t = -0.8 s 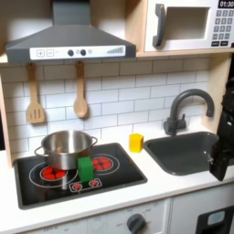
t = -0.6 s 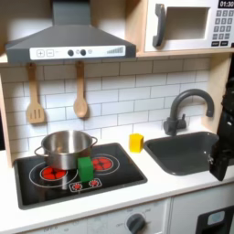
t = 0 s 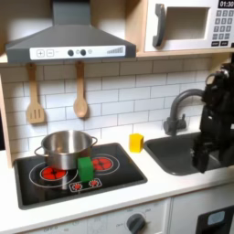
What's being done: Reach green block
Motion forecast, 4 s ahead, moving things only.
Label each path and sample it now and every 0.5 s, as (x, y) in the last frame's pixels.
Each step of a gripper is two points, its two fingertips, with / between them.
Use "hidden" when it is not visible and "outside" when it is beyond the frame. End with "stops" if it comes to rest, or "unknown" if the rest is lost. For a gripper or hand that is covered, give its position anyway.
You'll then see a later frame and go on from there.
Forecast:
gripper: (201, 168)/(221, 162) (170, 162)/(191, 156) (142, 156)/(162, 151) (121, 152)/(141, 147) (98, 149)/(118, 144) (81, 149)/(102, 145) (75, 153)/(96, 150) (76, 160)/(96, 157) (77, 168)/(96, 163)

